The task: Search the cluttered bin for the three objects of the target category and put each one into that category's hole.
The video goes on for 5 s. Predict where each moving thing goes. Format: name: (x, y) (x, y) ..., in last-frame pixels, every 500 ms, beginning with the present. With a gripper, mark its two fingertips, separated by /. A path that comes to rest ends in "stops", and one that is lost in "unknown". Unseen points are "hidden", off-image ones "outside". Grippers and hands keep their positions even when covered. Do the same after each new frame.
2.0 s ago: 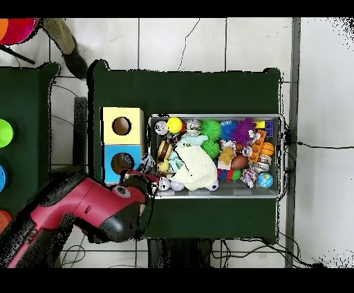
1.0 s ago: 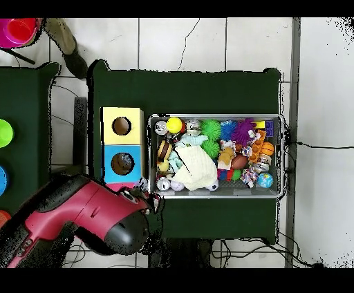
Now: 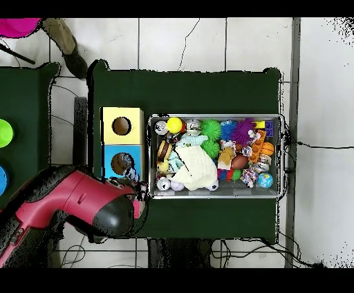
crumpled paper ball: (131, 175) (128, 167) (127, 164) stops
robot gripper: (125, 175)/(136, 178) (122, 168)/(133, 170) (121, 165)/(133, 166) stops

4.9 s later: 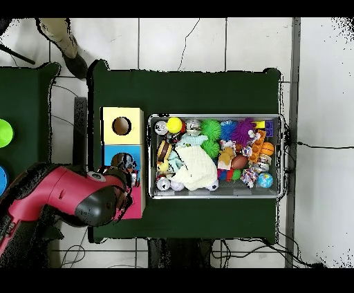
robot gripper: (123, 163)/(134, 164) (123, 162)/(135, 164) (124, 162)/(135, 164) (123, 161)/(134, 163) (122, 161)/(134, 163) (119, 161)/(133, 163) (115, 160)/(134, 164) (112, 160)/(136, 165) (112, 158)/(136, 163) (116, 153)/(139, 158) (144, 149)/(167, 155)

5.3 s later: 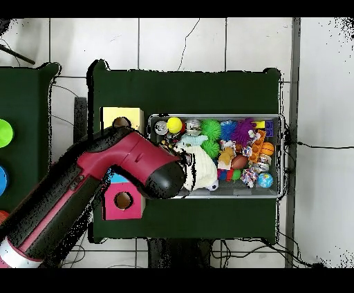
robot gripper: (161, 147)/(184, 154) (173, 146)/(196, 154) (169, 146)/(192, 153) (173, 145)/(196, 152) (181, 144)/(204, 152) (185, 144)/(208, 152) (185, 144)/(208, 151) (184, 144)/(207, 151) stops

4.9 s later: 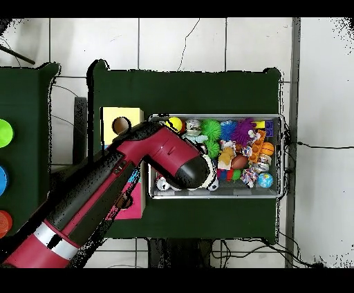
light blue cloth: (186, 151) (186, 151) (186, 151) (186, 151) (186, 151) (186, 151) (186, 151) (186, 151) (187, 151) (191, 150) (195, 149)
robot gripper: (181, 145)/(205, 153) (181, 145)/(204, 153) (180, 145)/(204, 153) (179, 146)/(203, 154) (178, 146)/(201, 154) (179, 148)/(196, 154) (182, 150)/(191, 153) (182, 151)/(188, 153) (186, 151)/(190, 152) (193, 149)/(198, 151) (197, 149)/(201, 150)

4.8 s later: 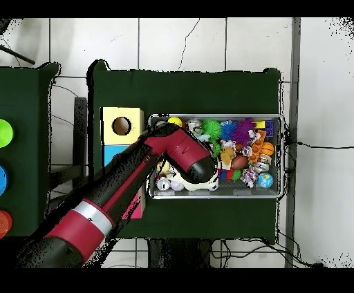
robot gripper: (197, 149)/(201, 150) (196, 148)/(200, 150) (188, 148)/(192, 149) (173, 148)/(178, 149) (172, 149)/(176, 151) (176, 152)/(181, 153) (181, 152)/(186, 154) (184, 150)/(188, 152) (182, 147)/(187, 149) (181, 146)/(186, 148) (185, 147)/(189, 149)

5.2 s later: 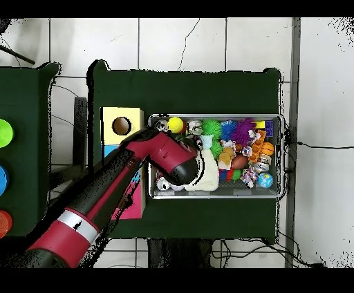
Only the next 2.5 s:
robot gripper: (186, 148)/(191, 149) (181, 151)/(185, 153) (175, 151)/(180, 153) (169, 151)/(173, 153) (163, 151)/(170, 153) (161, 151)/(170, 154)

